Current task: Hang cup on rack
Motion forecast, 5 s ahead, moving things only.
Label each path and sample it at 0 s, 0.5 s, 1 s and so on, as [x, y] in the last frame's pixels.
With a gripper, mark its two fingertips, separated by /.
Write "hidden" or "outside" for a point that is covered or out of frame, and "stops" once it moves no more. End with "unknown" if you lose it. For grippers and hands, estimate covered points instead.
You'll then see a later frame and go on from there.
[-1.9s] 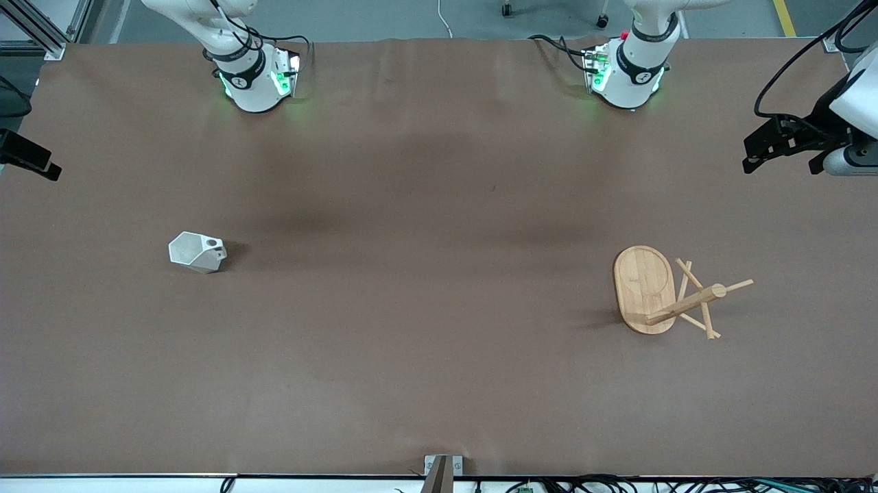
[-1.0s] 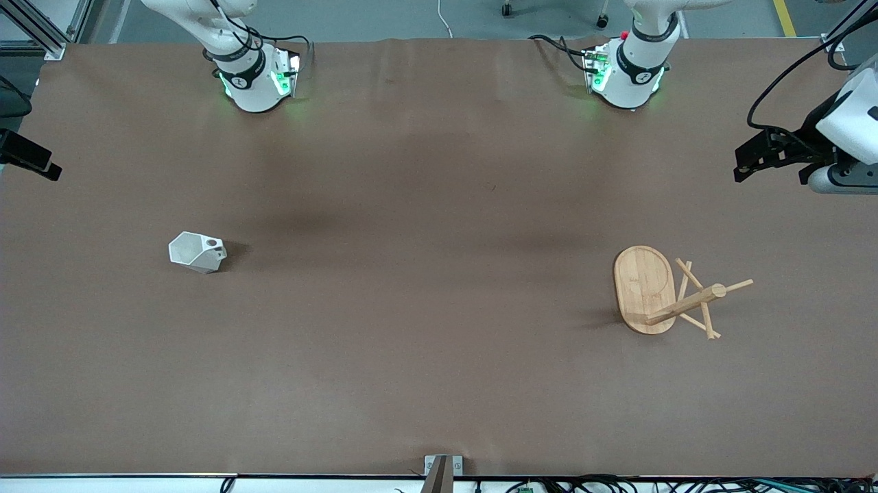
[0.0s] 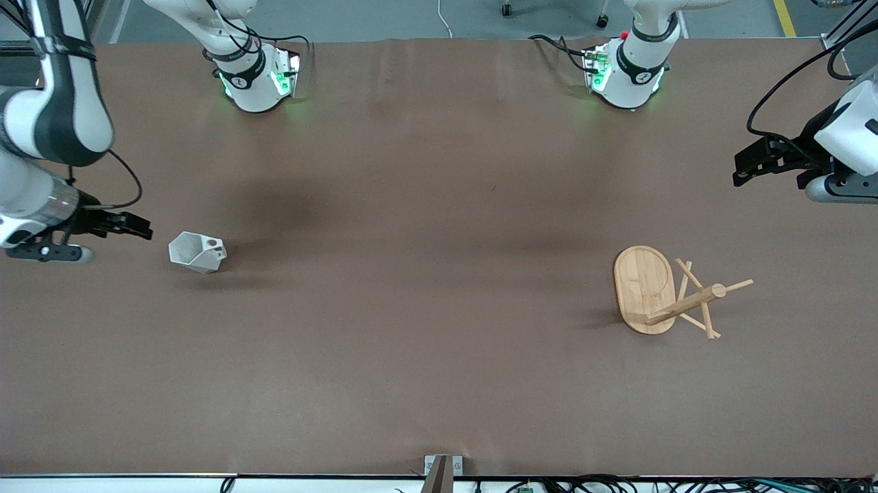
white faceted cup: [196, 252] [196, 252] [195, 252] [195, 252] [194, 252] [206, 250] [275, 242] [362, 221] [404, 195] [428, 178] [427, 177]
robot's left gripper: [737, 181]/[796, 184] [713, 178]/[771, 184] [706, 176]/[764, 183] [698, 178]/[755, 186] [711, 178]/[770, 185] [708, 178]/[767, 185] [672, 165]/[729, 177] [534, 131]/[582, 160] [457, 87]/[496, 125] [434, 113]/[454, 156] [435, 129]/[449, 171]
robot's right gripper: [104, 232]/[146, 235] [146, 242]/[183, 243] [159, 251]/[193, 251] [164, 252]/[187, 253] [177, 253]/[180, 253] [176, 246]/[178, 246] [262, 245]/[263, 245] [355, 222]/[356, 221] [403, 198]/[402, 197] [428, 182]/[428, 181] [428, 181]/[427, 180]

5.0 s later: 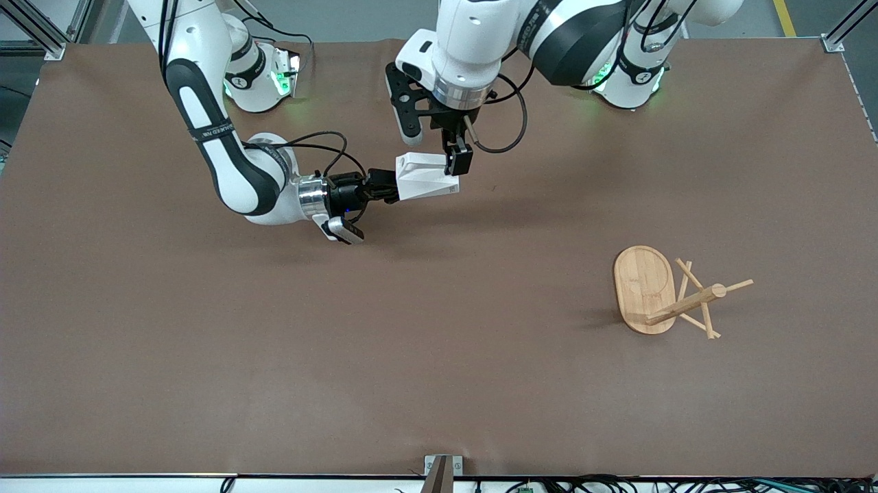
white faceted cup: [427, 177] [427, 175] [427, 175] [427, 175] [427, 175] [432, 179] [450, 190] [468, 202] [506, 220] [569, 247] [605, 246]
robot's left gripper: [435, 130]/[448, 172] [434, 136]/[444, 176] [437, 144]/[447, 184] [436, 148]/[444, 185] [436, 153]/[444, 192] [437, 160]/[444, 191] [440, 156]/[450, 186] [455, 159]/[480, 184] [503, 202]/[540, 216] [559, 227]/[599, 233] [589, 225]/[626, 233]
robot's right gripper: [428, 180]/[427, 180] [428, 180]/[427, 179] [428, 180]/[428, 179] [428, 179]/[428, 178] [428, 181]/[427, 180] [428, 179]/[428, 178] [430, 181]/[426, 175] [426, 188]/[414, 172] [361, 206]/[351, 196] [290, 227]/[293, 223] [218, 237]/[242, 236]

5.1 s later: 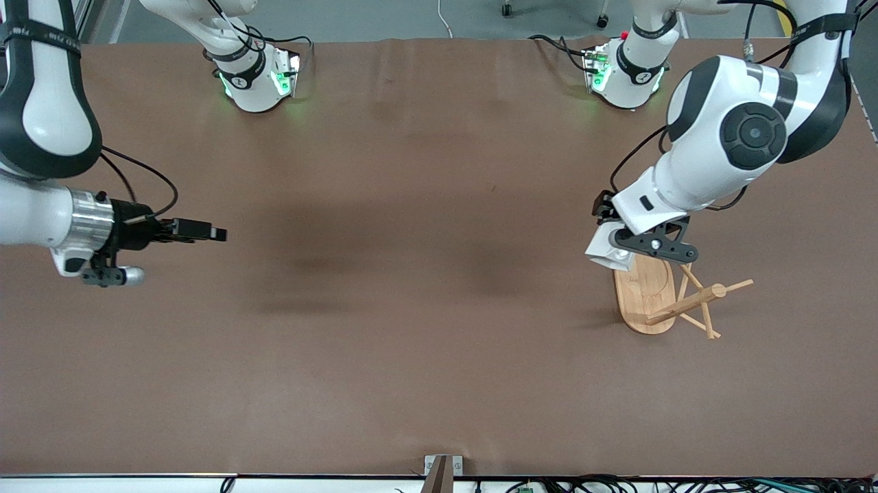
white faceted cup: [612, 244] [637, 240] [641, 247] [645, 254] [652, 260] [664, 266] [671, 282] [673, 300] [671, 292] stops
robot's left gripper: [601, 221]/[636, 230] [629, 215]/[663, 227] [635, 225]/[668, 237] [633, 232]/[665, 245] [645, 235]/[677, 249] [655, 242]/[687, 256] [667, 250]/[699, 264] [671, 250]/[715, 267] [684, 216]/[735, 227] [722, 161]/[784, 170] [722, 153]/[785, 155]
robot's right gripper: [197, 237]/[226, 235] [97, 211]/[146, 212] [10, 146]/[68, 153] outside/[53, 148] outside/[56, 151] [0, 136]/[58, 146] [0, 136]/[59, 146] [0, 136]/[58, 145] outside/[58, 145] outside/[58, 145] outside/[53, 156]

